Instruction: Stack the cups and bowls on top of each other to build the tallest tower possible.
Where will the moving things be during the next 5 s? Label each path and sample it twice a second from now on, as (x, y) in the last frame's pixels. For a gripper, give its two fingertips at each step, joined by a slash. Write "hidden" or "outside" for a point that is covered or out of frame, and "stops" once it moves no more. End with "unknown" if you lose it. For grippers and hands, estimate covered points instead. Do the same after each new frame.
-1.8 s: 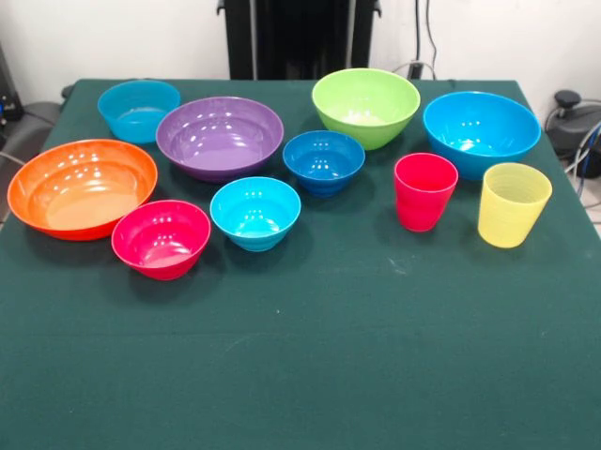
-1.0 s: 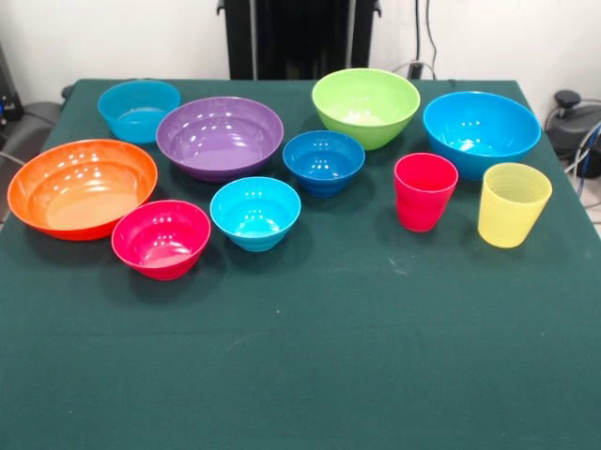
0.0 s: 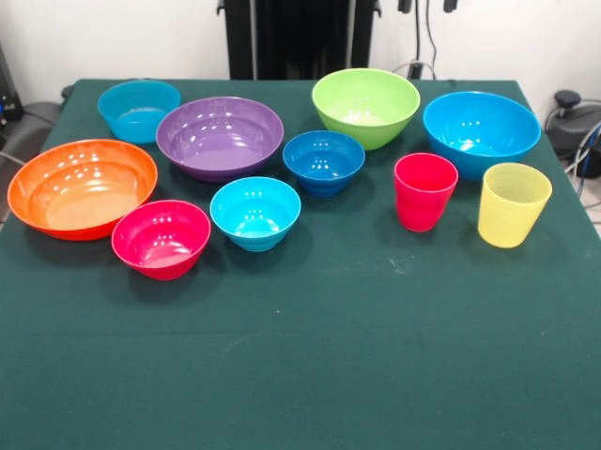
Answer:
gripper: (447, 9)/(414, 10) (438, 22)/(405, 23) (432, 40)/(401, 41) (431, 42)/(400, 43) (426, 39)/(395, 38) (430, 37)/(400, 35) (432, 51)/(401, 49) (428, 59)/(398, 57) (423, 61)/(393, 59) (425, 60)/(396, 58) (437, 62)/(409, 60)

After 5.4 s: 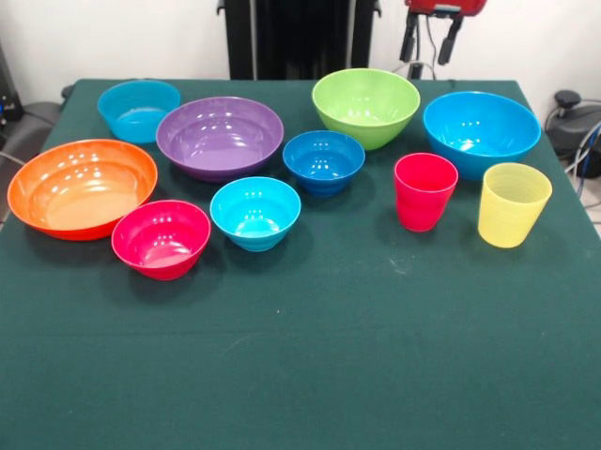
gripper: (443, 61)/(416, 59) (454, 47)/(427, 44) (454, 39)/(427, 34) (444, 35)/(416, 29) (444, 42)/(417, 35) (446, 50)/(420, 44) (440, 54)/(415, 47) stops

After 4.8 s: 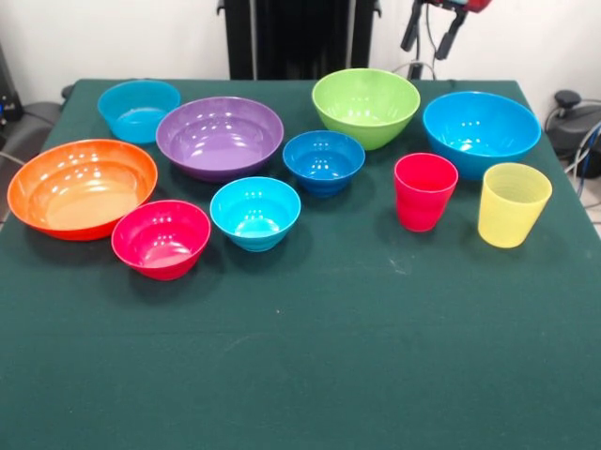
gripper: (440, 56)/(415, 50) (435, 65)/(410, 58) (433, 76)/(409, 69) (430, 78)/(406, 71) (430, 78)/(406, 71) (429, 79)/(405, 73) (428, 87)/(404, 81) (424, 95)/(402, 90) (422, 96)/(400, 91) (440, 94)/(419, 89) (474, 90)/(454, 85)

